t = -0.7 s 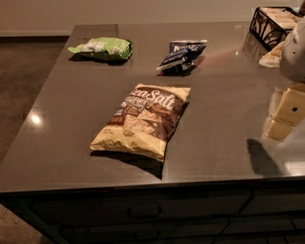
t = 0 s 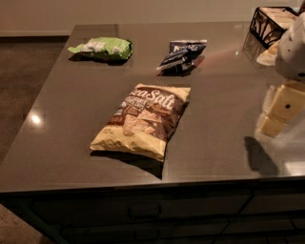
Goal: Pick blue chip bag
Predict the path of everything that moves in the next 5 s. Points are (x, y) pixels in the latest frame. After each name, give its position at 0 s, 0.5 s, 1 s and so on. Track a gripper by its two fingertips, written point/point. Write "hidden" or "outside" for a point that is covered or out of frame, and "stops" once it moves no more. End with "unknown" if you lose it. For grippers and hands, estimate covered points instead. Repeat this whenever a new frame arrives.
blue chip bag: (182, 57) (182, 57) (182, 57) (182, 57) (182, 57) (182, 57) (182, 57) (182, 57) (182, 57) (180, 57) (174, 58)
robot gripper: (261, 137)/(258, 61) (235, 122)/(244, 56) (208, 106)/(230, 52) (184, 94)/(218, 50) (173, 85)/(212, 50) (168, 77)/(209, 49) (166, 69)/(208, 48) (163, 67)/(206, 50) (161, 65)/(204, 51) (165, 66)/(197, 55) (171, 64)/(187, 59)

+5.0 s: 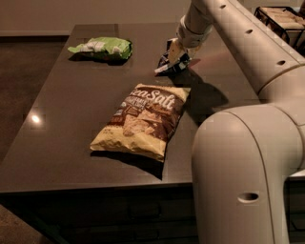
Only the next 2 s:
blue chip bag: (174, 58) (178, 46) (181, 34) (184, 22) (187, 11)
robot gripper: (171, 64)/(187, 59) (176, 50)/(189, 45) (181, 36)/(192, 31) (187, 23)/(196, 18) (192, 11)/(201, 6)

